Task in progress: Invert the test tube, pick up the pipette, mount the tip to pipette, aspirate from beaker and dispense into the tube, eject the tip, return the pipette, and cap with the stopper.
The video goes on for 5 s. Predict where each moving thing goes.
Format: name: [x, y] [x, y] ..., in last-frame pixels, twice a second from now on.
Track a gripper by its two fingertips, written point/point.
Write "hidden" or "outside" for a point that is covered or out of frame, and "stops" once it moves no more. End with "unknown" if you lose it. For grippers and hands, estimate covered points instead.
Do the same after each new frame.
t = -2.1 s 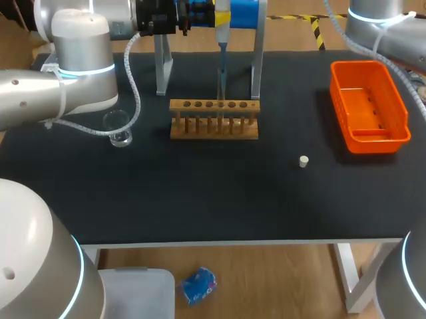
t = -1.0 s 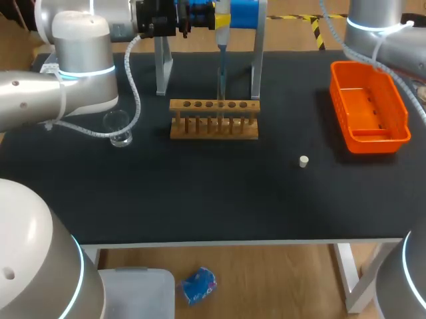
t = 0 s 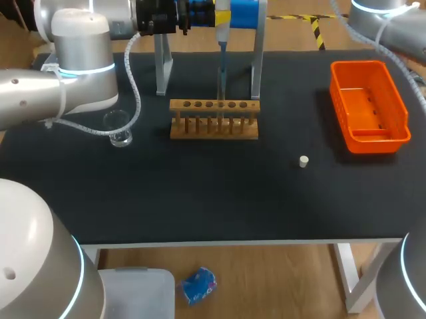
white and blue pipette: [223, 20] [223, 20] [223, 20] [223, 20] [223, 20] [223, 20] [223, 20] [223, 20] [223, 18] [223, 16] [223, 11]
robot's right gripper: outside outside [272, 11]/outside [274, 37]/[263, 14] [270, 46]/[261, 24] [260, 76]/[253, 51] [251, 89]/[248, 65] [247, 92]/[245, 69] stops

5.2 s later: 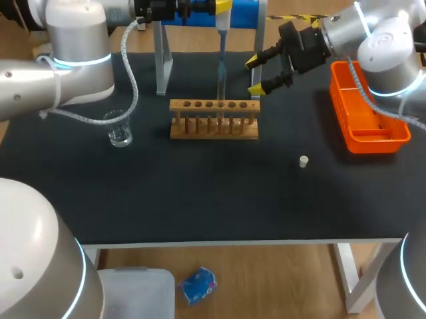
white and blue pipette: [224, 9] [225, 5] [226, 1] [232, 3] [236, 23] [237, 49] [236, 62] [235, 72] [235, 87] [235, 91] [234, 93]
translucent blue pipette tip: [222, 74] [221, 64] [220, 53] [224, 61] [225, 87] [227, 115] [229, 128] [230, 135] [231, 143] [231, 146] [232, 147]
robot's left gripper: outside/[232, 1] outside outside outside [247, 1]/[248, 9] [244, 41]/[246, 49] [244, 43]/[246, 52] [242, 63]/[244, 71] [241, 75]/[243, 83] [239, 78]/[241, 85] [240, 81]/[242, 88]
robot's right gripper: [247, 91]/[244, 69] [247, 91]/[244, 69] [247, 91]/[244, 69] [247, 91]/[244, 69] [254, 91]/[248, 65] [266, 117]/[258, 87] [270, 128]/[263, 98] [265, 122]/[256, 96] [251, 117]/[241, 92] [236, 117]/[226, 91] [231, 115]/[223, 94]

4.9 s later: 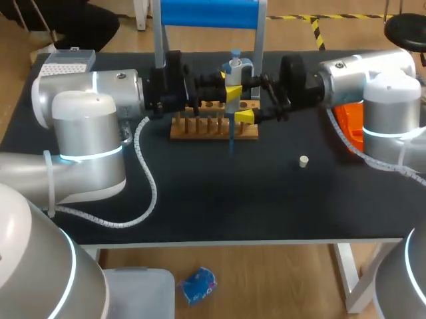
white and blue pipette: [234, 93] [235, 95] [242, 95] [248, 96] [286, 86] [332, 73] [370, 62] [403, 53] [406, 50] stops
translucent blue pipette tip: [232, 147] [232, 150] [238, 150] [244, 150] [276, 139] [314, 127] [348, 116] [379, 106] [377, 103] stops
robot's left gripper: [239, 80]/[242, 87] [241, 82]/[243, 89] [241, 83]/[243, 90] [225, 62]/[235, 85] [216, 61]/[228, 85] [226, 41]/[239, 67] [258, 6]/[271, 33] outside/[303, 18] outside/[326, 13] outside/[330, 13] outside/[324, 15]
robot's right gripper: [232, 116]/[223, 92] [228, 111]/[223, 99] [226, 108]/[223, 101] [234, 109]/[231, 102] [273, 97]/[270, 89] [321, 81]/[319, 73] [364, 69]/[362, 62] [391, 62]/[389, 55] [395, 59]/[393, 52] stops

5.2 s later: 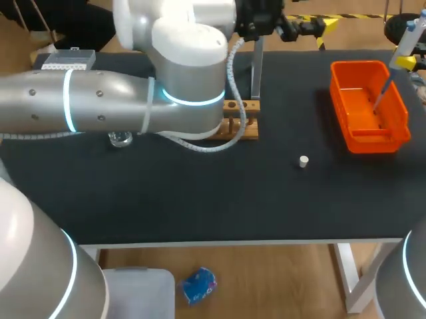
robot's left gripper: outside/[338, 20] outside/[375, 15] outside/[388, 16] outside/[402, 9] [409, 4]/[409, 4] [411, 5]/[411, 5] [413, 7]/[413, 7] [417, 10]/[417, 10] [417, 16]/[417, 16] stops

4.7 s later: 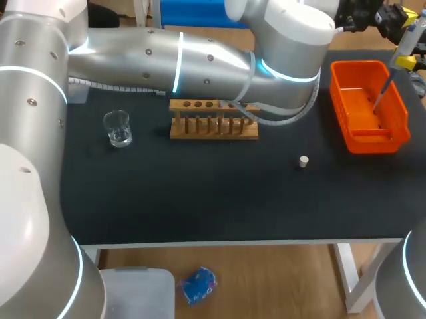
white and blue pipette: [405, 50] [405, 50] [405, 52] [405, 51] [405, 50] [405, 50] [403, 50] [379, 53] [338, 63] [320, 69] [306, 78]
robot's left gripper: [417, 16]/[417, 16] [416, 17]/[416, 17] [416, 20]/[416, 20] [414, 22]/[414, 22] outside outside/[385, 11] outside/[373, 18] [341, 2]/[357, 26] [303, 31]/[321, 56] [286, 38]/[305, 64] [282, 41]/[300, 67]
robot's right gripper: [395, 58]/[393, 51] [394, 59]/[393, 52] [394, 60]/[392, 53] [394, 60]/[392, 53] [395, 58]/[393, 51] [395, 58]/[393, 51] [395, 58]/[393, 51] [372, 63]/[368, 55] [326, 77]/[321, 70] [310, 82]/[305, 74] [303, 87]/[298, 80]

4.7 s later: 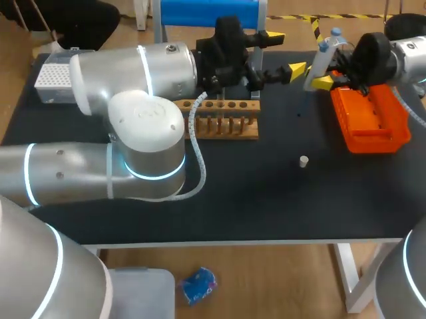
white and blue pipette: [319, 69] [297, 83] [274, 97] [262, 102] [262, 101] [263, 100] [265, 101] [262, 100] [252, 101] [247, 99] [239, 99]
robot's left gripper: [286, 38]/[305, 64] [272, 46]/[287, 73] [247, 60]/[261, 87] [237, 64]/[251, 93] [227, 64]/[241, 93] [225, 64]/[239, 93] [223, 62]/[238, 95] [225, 65]/[238, 97] [229, 68]/[242, 99] [231, 74]/[242, 103] [231, 78]/[243, 107]
robot's right gripper: [310, 82]/[305, 74] [293, 93]/[288, 85] [265, 110]/[261, 102] [251, 118]/[247, 110] [252, 115]/[247, 107] [252, 115]/[248, 107] [255, 116]/[250, 108] [253, 116]/[249, 108] [243, 117]/[239, 108] [237, 114]/[233, 106] [229, 114]/[226, 106]

